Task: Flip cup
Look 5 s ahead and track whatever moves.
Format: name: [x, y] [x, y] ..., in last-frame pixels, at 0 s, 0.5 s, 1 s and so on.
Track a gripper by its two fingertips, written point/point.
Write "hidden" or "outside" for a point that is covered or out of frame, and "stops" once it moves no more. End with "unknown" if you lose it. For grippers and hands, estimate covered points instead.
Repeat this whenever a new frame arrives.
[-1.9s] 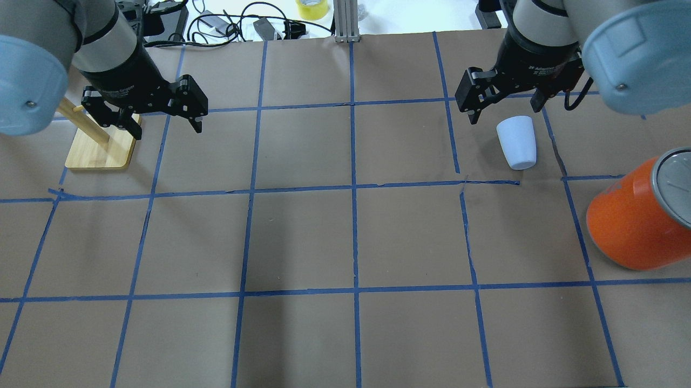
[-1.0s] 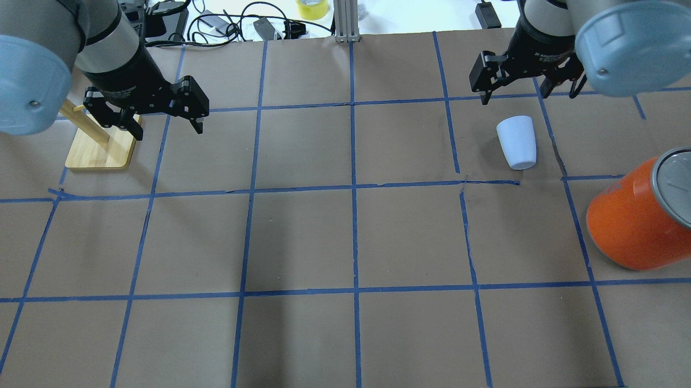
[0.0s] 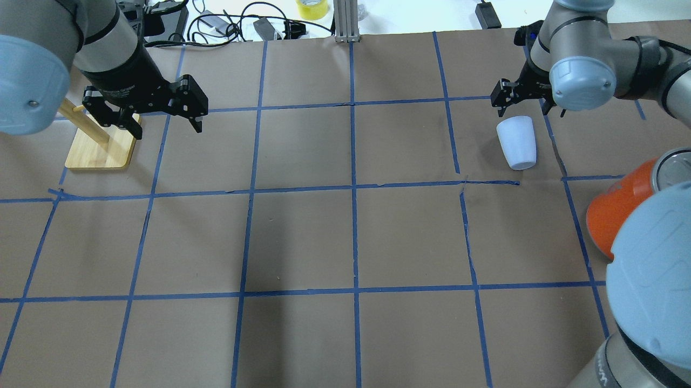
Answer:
pale blue cup: [517, 142] [517, 144] [518, 146] [518, 147] [519, 145] [505, 132] [427, 139] [364, 160] [337, 170] [332, 174] [330, 175]
robot's left gripper: [143, 135]/[198, 128] [144, 135]/[198, 128] [144, 134]/[199, 128] [144, 134]/[199, 127] [144, 134]/[198, 127] [145, 132]/[199, 125] [139, 132]/[193, 124] [128, 131]/[181, 122] [117, 136]/[169, 123] stops
robot's right gripper: [502, 113]/[542, 111] [495, 127]/[533, 126] [491, 137]/[528, 134] [493, 138]/[528, 131] [495, 139]/[525, 130] [479, 125]/[508, 115] [395, 137]/[420, 119] [336, 170]/[347, 142] [321, 183]/[323, 153] [318, 188]/[318, 158] [316, 189]/[316, 159]

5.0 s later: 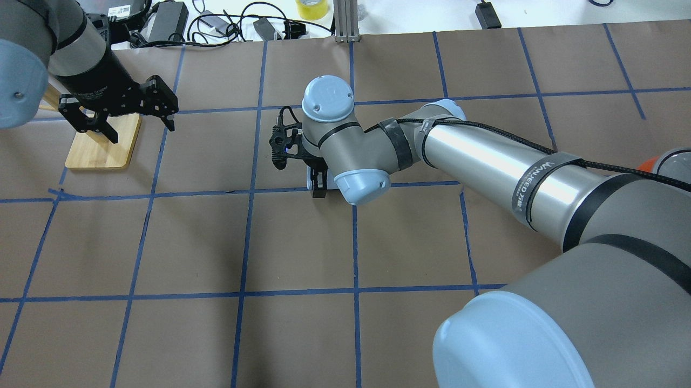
pale blue cup: [330, 175] [329, 174] [327, 174] [326, 174] [326, 174] [326, 174] [327, 174] [324, 172] [289, 149] [254, 126] [220, 105]
robot's left gripper: [119, 139]/[171, 128] [119, 139]/[171, 127] [134, 138]/[183, 126] [199, 139]/[238, 122] [259, 146]/[292, 126] [286, 159]/[316, 141] [299, 169]/[329, 153] [315, 168]/[332, 157] [317, 146]/[321, 143] [289, 115]/[292, 114] [233, 97]/[236, 97]
robot's right gripper: [316, 189]/[316, 159] [317, 176]/[317, 142] [353, 143]/[363, 107] [381, 121]/[404, 82] [413, 110]/[450, 77] [434, 100]/[483, 78] [462, 81]/[519, 72] [480, 80]/[538, 72] [474, 91]/[531, 86] [475, 96]/[533, 92] [481, 99]/[541, 93]

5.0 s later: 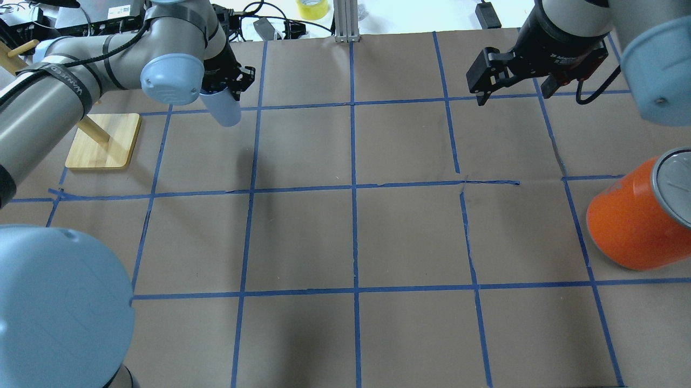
pale blue cup: [220, 105] [201, 115] [198, 120] stops
robot's left gripper: [235, 97]/[238, 97] [209, 109]/[212, 109] [209, 116]/[213, 116] [192, 114]/[221, 113] [157, 110]/[204, 106] [131, 121]/[187, 117] [153, 126]/[209, 122] [153, 125]/[209, 121] [151, 125]/[209, 121] [158, 133]/[214, 128] [159, 137]/[215, 132]

